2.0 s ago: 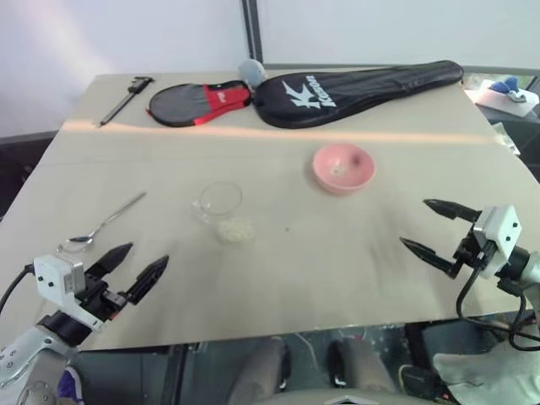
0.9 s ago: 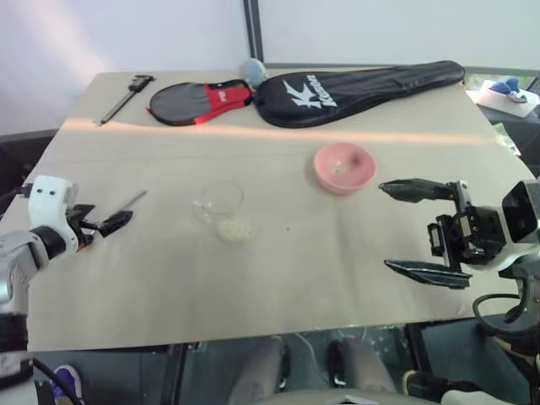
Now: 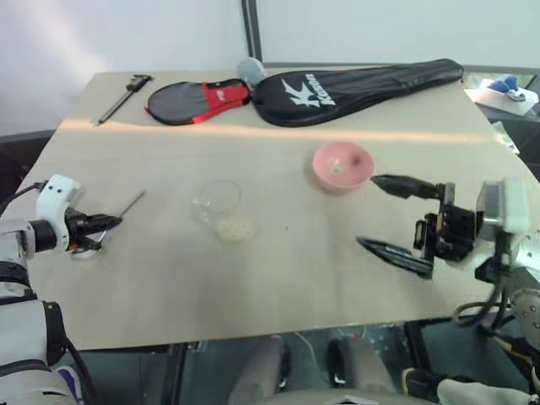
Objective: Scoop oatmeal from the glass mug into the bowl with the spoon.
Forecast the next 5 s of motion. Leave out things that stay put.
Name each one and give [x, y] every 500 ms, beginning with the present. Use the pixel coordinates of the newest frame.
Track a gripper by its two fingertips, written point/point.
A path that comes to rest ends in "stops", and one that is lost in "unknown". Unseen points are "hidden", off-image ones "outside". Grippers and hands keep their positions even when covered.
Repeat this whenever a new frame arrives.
metal spoon: [105, 230] [171, 84] [240, 82] [256, 89] [289, 88] [299, 76] [306, 68] [314, 71] [273, 95] [267, 78] [252, 106]
glass mug with oatmeal: [224, 213] [222, 213] [213, 214] [213, 214] [213, 214] [214, 213] [215, 213] [215, 224] [217, 161] [218, 161] [223, 149]
scoop of oatmeal: [235, 230] [232, 230] [223, 233] [223, 233] [223, 233] [225, 231] [225, 231] [224, 244] [221, 176] [219, 176] [224, 165]
left gripper: [119, 218]/[122, 220] [175, 71]/[181, 77] [248, 71]/[251, 78] [261, 78]/[265, 85] [226, 53]/[254, 84] [143, 184]/[165, 194] [176, 192]/[191, 204] [195, 199]/[200, 205] [189, 125]/[196, 132] [192, 127]/[197, 132] [197, 120]/[202, 125]
right gripper: [370, 178]/[355, 238] [337, 78]/[301, 100] [251, 40]/[237, 42] [272, 38]/[266, 41] [314, 38]/[308, 40] [332, 34]/[327, 37] [344, 27]/[337, 30] [353, 30]/[346, 33] [295, 46]/[289, 50] [286, 28]/[279, 31] [257, 68]/[251, 72]

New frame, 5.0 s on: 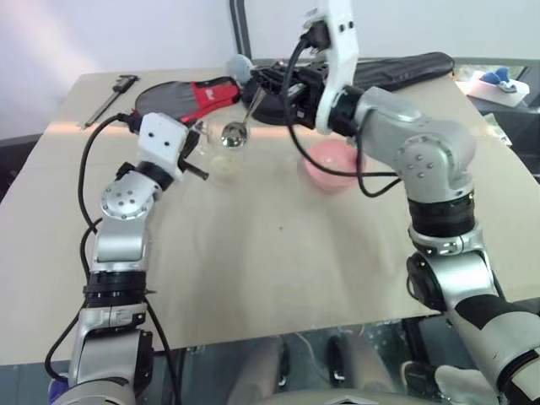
metal spoon: [252, 106] [252, 128] [263, 126] [267, 125] [268, 125] [284, 123] [312, 115] [332, 108] [359, 108] [356, 136] [354, 110]
glass mug with oatmeal: [223, 149] [236, 146] [246, 145] [251, 145] [252, 145] [255, 150] [270, 148] [280, 146] [283, 146] [271, 147] [267, 149]
scoop of oatmeal: [224, 165] [238, 160] [243, 155] [246, 153] [247, 152] [256, 148] [282, 135] [301, 126] [326, 126] [329, 167] [329, 171]
left gripper: [197, 120]/[202, 125] [210, 117]/[216, 121] [220, 115]/[225, 119] [226, 114]/[231, 118] [227, 114]/[232, 119] [232, 121]/[237, 125] [247, 124]/[252, 128] [258, 121]/[263, 126] [260, 121]/[265, 126] [246, 122]/[251, 127] [240, 123]/[246, 128]
right gripper: [257, 68]/[251, 72] [256, 100]/[251, 104] [275, 91]/[269, 95] [283, 88]/[277, 91] [286, 90]/[280, 93] [306, 91]/[300, 94] [340, 84]/[334, 88] [365, 77]/[359, 81] [391, 80]/[386, 84] [378, 104]/[372, 107] [360, 84]/[354, 89]

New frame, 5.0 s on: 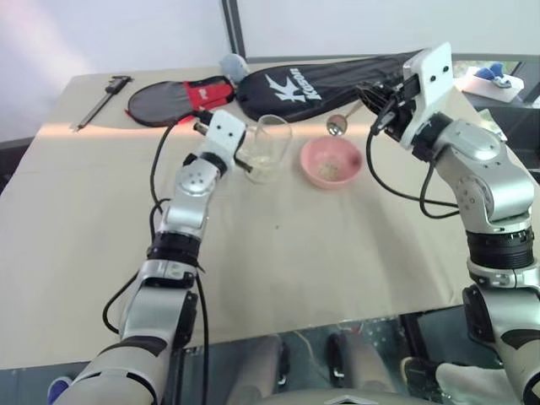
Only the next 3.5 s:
metal spoon: [354, 110] [332, 81] [291, 136] [264, 144] [232, 148] [222, 154] [229, 159] [232, 160]
glass mug with oatmeal: [267, 149] [273, 153] [279, 146] [255, 156] [225, 159] [214, 162] [219, 166] [221, 166]
left gripper: [240, 123]/[246, 128] [248, 129]/[253, 133] [253, 124]/[258, 128] [226, 137]/[233, 141] [196, 147]/[204, 151] [183, 151]/[194, 156] [178, 164]/[202, 174] [172, 184]/[206, 197]
right gripper: [360, 84]/[354, 89] [362, 42]/[355, 45] [305, 102]/[299, 106] [314, 106]/[285, 126] [359, 157]/[334, 195] [397, 187]/[374, 235] [404, 194]/[381, 237] [415, 206]/[393, 242]

